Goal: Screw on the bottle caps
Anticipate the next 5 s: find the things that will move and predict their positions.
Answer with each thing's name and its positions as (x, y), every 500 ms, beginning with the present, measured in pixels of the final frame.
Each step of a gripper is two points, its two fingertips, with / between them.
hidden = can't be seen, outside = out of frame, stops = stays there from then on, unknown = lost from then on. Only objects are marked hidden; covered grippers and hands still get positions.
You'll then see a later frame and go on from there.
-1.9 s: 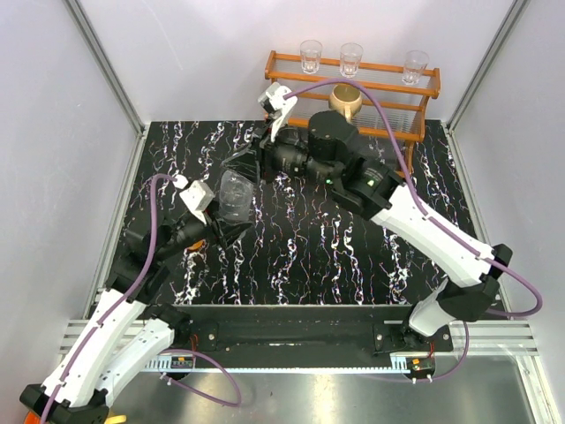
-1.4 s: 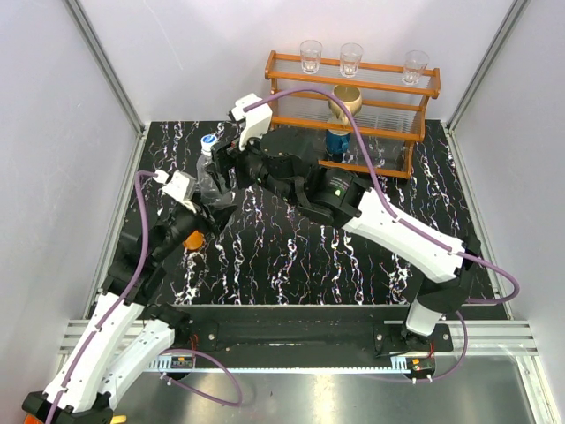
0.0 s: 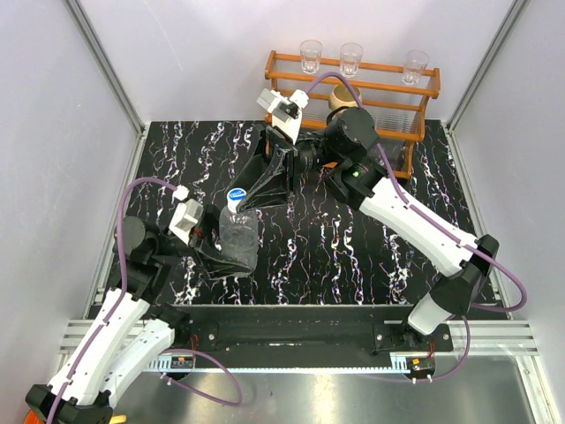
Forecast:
clear plastic water bottle: (238, 236) (238, 235) (232, 204) (221, 189) (226, 207) (231, 225) (235, 238) (237, 235) (238, 228) (236, 213) (228, 204)
robot's left gripper: (257, 246)/(252, 267) (257, 241)/(254, 263) (246, 212)/(254, 229) (229, 203)/(242, 214) (245, 209)/(251, 228) (255, 243)/(251, 265) (256, 248)/(251, 270) (257, 243)/(253, 264) (257, 239)/(255, 260) (248, 216)/(255, 233) (238, 207)/(249, 222)
robot's right gripper: (234, 209)/(224, 195) (233, 208)/(224, 197) (216, 173)/(221, 162) (208, 159)/(221, 150) (254, 189)/(275, 159) (241, 207)/(235, 168) (237, 208)/(220, 181) (236, 206)/(223, 189) (229, 200)/(222, 190) (231, 182)/(232, 171) (208, 181)/(214, 169)

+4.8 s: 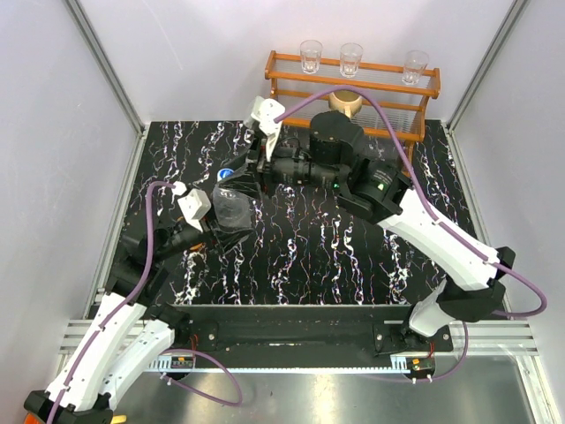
clear plastic water bottle: (231, 207) (221, 198) (215, 196) (232, 222) (233, 244) (234, 245) (234, 244) (234, 229) (235, 226) (239, 227) (251, 235)
robot's left gripper: (242, 210)/(252, 226) (230, 204)/(243, 216) (225, 202)/(239, 212) (253, 232)/(255, 252) (256, 254)/(250, 275) (256, 252)/(251, 273) (257, 251)/(252, 273) (254, 233)/(256, 252) (248, 224)/(254, 241) (246, 221)/(253, 239) (222, 209)/(242, 238)
robot's right gripper: (219, 183)/(223, 171) (205, 171)/(214, 161) (207, 187)/(239, 159) (248, 185)/(262, 150) (226, 219)/(215, 186) (217, 230)/(204, 204) (209, 220)/(205, 207) (203, 204)/(208, 191) (212, 197)/(223, 180) (213, 195)/(220, 183) (229, 215)/(236, 204)

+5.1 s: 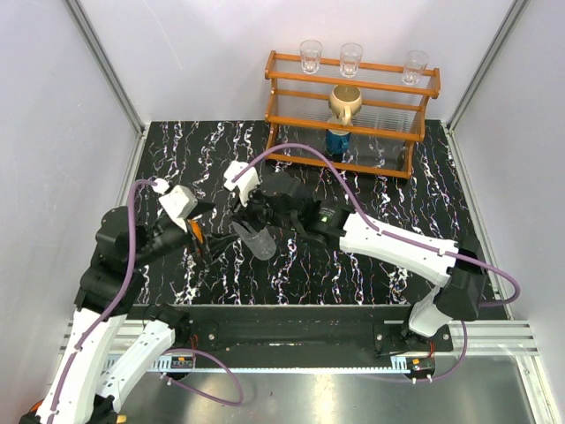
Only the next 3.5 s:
clear plastic water bottle: (254, 237) (228, 245) (217, 249) (215, 250) (212, 251) stops
robot's left gripper: (216, 206)/(238, 234) (191, 192)/(221, 211) (189, 188)/(220, 204) (187, 191)/(218, 205) (162, 180)/(198, 189) (152, 175)/(190, 181) (153, 175)/(191, 180) (165, 176)/(201, 181)
robot's right gripper: (232, 214)/(239, 204) (208, 216)/(215, 207) (200, 227)/(207, 218) (200, 229)/(207, 220) (198, 234)/(205, 225) (196, 242)/(211, 222) (193, 244)/(211, 216) (199, 229)/(221, 199)

